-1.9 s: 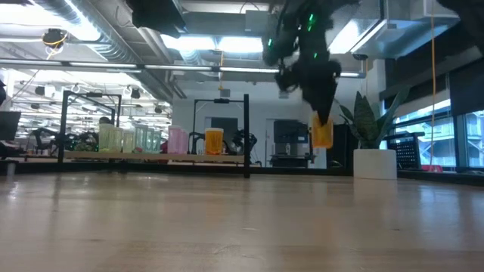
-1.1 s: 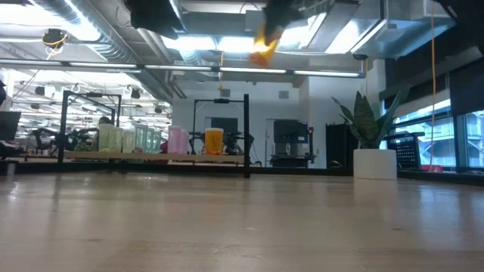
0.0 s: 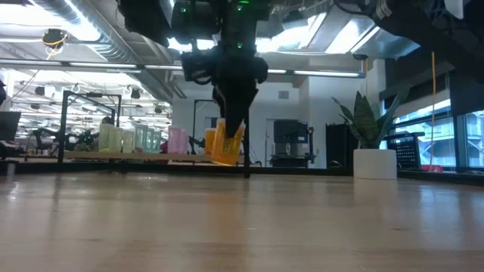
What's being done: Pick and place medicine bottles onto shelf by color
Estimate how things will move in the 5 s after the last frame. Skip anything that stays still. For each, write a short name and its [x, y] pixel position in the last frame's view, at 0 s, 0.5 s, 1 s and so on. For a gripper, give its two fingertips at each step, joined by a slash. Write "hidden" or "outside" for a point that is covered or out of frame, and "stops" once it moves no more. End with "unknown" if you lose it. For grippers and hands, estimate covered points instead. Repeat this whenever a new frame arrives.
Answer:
orange pill bottle with white cap: [228, 143] [222, 151] [219, 154] [220, 159] stops
robot's left gripper: [169, 46]/[172, 38] [168, 47]/[171, 39] [168, 46]/[171, 38] [168, 46]/[171, 38] [168, 46]/[171, 38] [168, 46]/[171, 38] [164, 35]/[156, 24] [201, 64]/[193, 53] [220, 86]/[215, 79] [222, 86]/[218, 78] [222, 92]/[219, 85]
robot's right gripper: [230, 137]/[227, 138] [221, 146]/[219, 146] [221, 147]/[218, 148] [222, 155]/[220, 155] [221, 156]/[218, 154] [230, 130]/[227, 132] [250, 56]/[249, 67] outside outside outside outside

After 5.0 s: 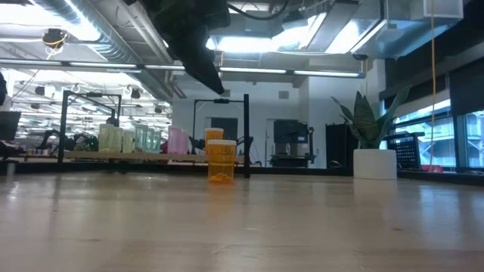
orange pill bottle with white cap: [222, 161] [222, 161] [222, 161] [222, 161] [222, 161] [222, 161] [221, 153] [221, 143] [216, 116] [212, 120] [212, 127]
robot's left gripper: [222, 92]/[219, 85] [219, 109]/[218, 100] [225, 122]/[225, 115] [224, 150]/[224, 150] [227, 156]/[226, 157] [226, 157]/[226, 157] [226, 156]/[226, 157] [224, 145]/[224, 144] [214, 113]/[219, 110] [212, 113]/[218, 111] [210, 121]/[217, 121]

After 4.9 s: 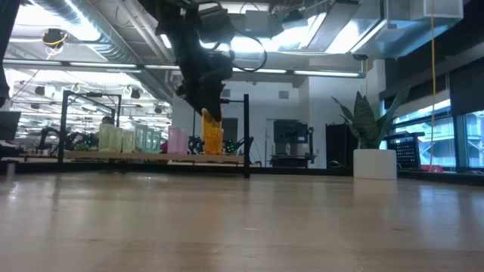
orange pill bottle with white cap: [212, 125] [212, 132] [212, 134] [212, 135] [211, 138] stops
robot's left gripper: [211, 120]/[219, 120] [210, 128]/[218, 128] [209, 131]/[218, 131] [210, 131]/[219, 130] [208, 136]/[218, 135] [208, 136]/[219, 136] [205, 134]/[221, 133] [204, 68]/[216, 58] [175, 14]/outside outside outside

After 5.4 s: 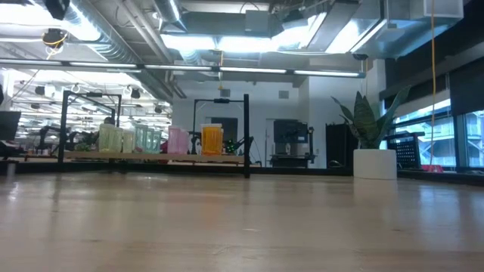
robot's left gripper: outside outside outside [125, 18]/[125, 18] [127, 53]/[127, 53] [125, 59]/[124, 59] stops
robot's right gripper: outside outside outside outside [406, 14]/[406, 14] [395, 52]/[395, 52] stops

